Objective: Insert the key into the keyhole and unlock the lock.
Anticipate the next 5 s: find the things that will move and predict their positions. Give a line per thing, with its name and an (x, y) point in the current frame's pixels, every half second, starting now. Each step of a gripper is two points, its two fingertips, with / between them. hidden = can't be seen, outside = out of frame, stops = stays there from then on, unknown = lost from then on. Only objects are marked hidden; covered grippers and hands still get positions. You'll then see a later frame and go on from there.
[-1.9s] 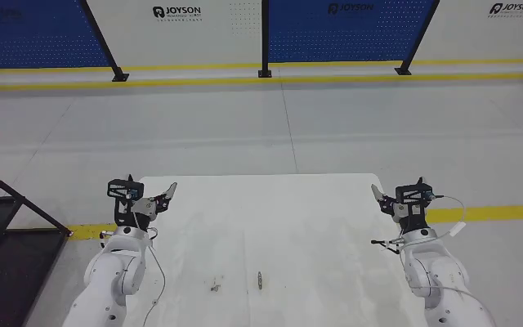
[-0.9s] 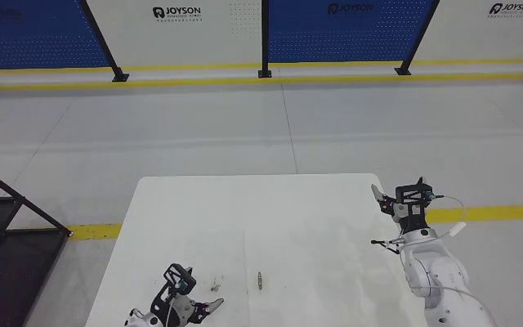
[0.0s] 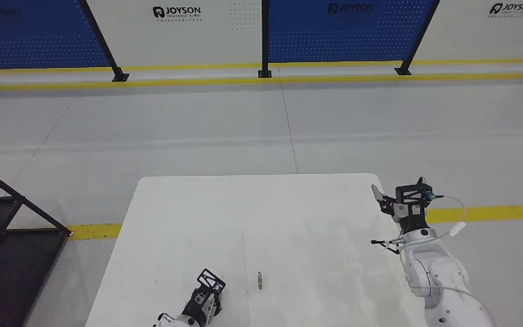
small silver key: hidden hidden hidden hidden hidden hidden (212, 267) (207, 274) (203, 280) stops
robot's left gripper: (214, 282)/(224, 289) (214, 279)/(223, 287) (216, 280)/(224, 287) (218, 281)/(218, 281) (216, 278)/(216, 279) (215, 273)/(216, 273) (215, 271)/(216, 272) (214, 273)/(214, 273) (202, 275)/(203, 275) stops
robot's right gripper: (370, 187)/(423, 181) (370, 187)/(423, 181) (370, 187)/(423, 181) (370, 187)/(423, 181) (370, 187)/(423, 181) (370, 187)/(423, 181) (371, 187)/(424, 181) (323, 238)/(367, 213) (275, 284)/(309, 246) (269, 289)/(299, 248) (246, 311)/(273, 266)

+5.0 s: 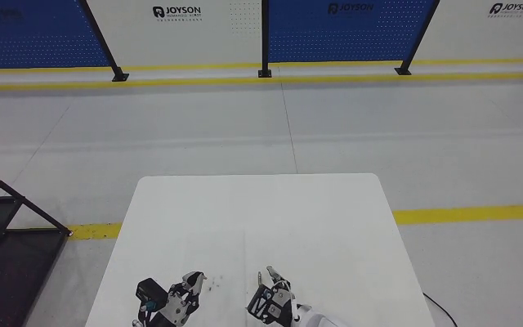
small silver key: (203, 278) (203, 278) (203, 278) (203, 278) (203, 277) (213, 269) (219, 262) (218, 258) (219, 253) (233, 253) (242, 252)
brass padlock: (260, 280) (260, 280) (260, 280) (259, 276) (257, 273) (260, 266) (263, 258) (265, 254) stops
robot's left gripper: (204, 273)/(204, 273) (204, 273)/(204, 273) (204, 273)/(204, 273) (204, 273)/(204, 273) (204, 273)/(204, 273) (213, 264)/(213, 264) (213, 256)/(213, 257) (214, 253)/(215, 253) (210, 249)/(210, 249) (223, 250)/(223, 250) (233, 247)/(233, 247)
robot's right gripper: (245, 312)/(272, 267) (245, 297)/(272, 264) (254, 279)/(259, 274) (254, 273)/(255, 272) (256, 271)/(257, 269) (253, 256)/(253, 255) (258, 259)/(258, 258) (256, 258)/(256, 257) (264, 245)/(264, 244) stops

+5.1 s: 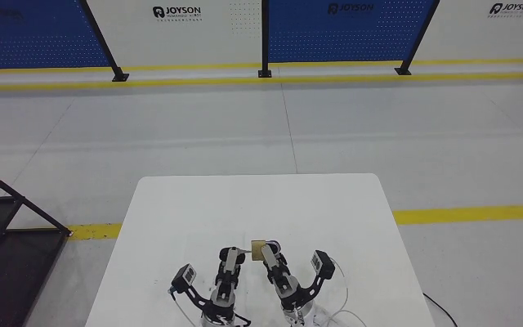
small silver key: (244, 251) (244, 250) (245, 249) (245, 249) (246, 250) (248, 251) (247, 253) (243, 255) (241, 260) stops
brass padlock: (265, 250) (265, 250) (264, 247) (263, 247) (263, 247) (264, 246) (262, 246) (258, 248) (254, 251) stops
robot's left gripper: (234, 247)/(234, 247) (234, 246)/(234, 246) (234, 244)/(234, 245) (239, 245)/(239, 246) (235, 241)/(230, 262) (231, 245)/(230, 259) (235, 249)/(234, 259) (238, 253)/(237, 260) (237, 258)/(237, 259) stops
robot's right gripper: (263, 245)/(262, 244) (263, 245)/(262, 244) (262, 242)/(262, 241) (259, 242)/(259, 241) (265, 240)/(265, 240) (265, 244)/(265, 244) (257, 241)/(257, 240) (253, 243)/(253, 243) (250, 246)/(250, 245) (248, 249)/(248, 248) (247, 250)/(248, 250)

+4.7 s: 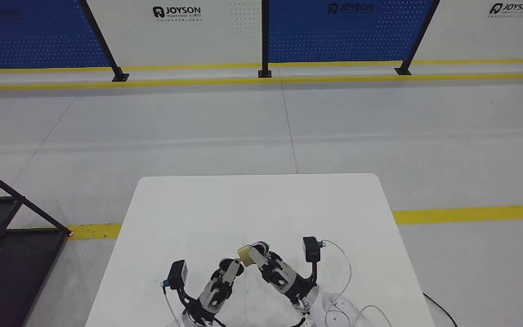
small silver key: (239, 262) (241, 263) (243, 264) (243, 265) (242, 264) (242, 263) (242, 262) (234, 269) (223, 291) stops
brass padlock: (253, 253) (253, 254) (253, 254) (253, 255) (253, 255) (254, 255) (254, 253) (242, 260) (227, 279) stops
robot's left gripper: (237, 260)/(237, 261) (241, 262)/(241, 262) (242, 265)/(242, 266) (242, 265)/(243, 265) (243, 264)/(243, 265) (242, 263)/(243, 264) (229, 256)/(248, 274) (157, 252)/(197, 280) (142, 254)/(183, 276) stops
robot's right gripper: (248, 249)/(249, 248) (247, 251)/(247, 250) (248, 250)/(248, 250) (247, 252)/(247, 251) (246, 253)/(246, 252) (246, 253)/(247, 253) (252, 246)/(252, 246) (231, 263)/(232, 262) (220, 282)/(221, 282) (210, 287)/(237, 265) (226, 297)/(261, 255)

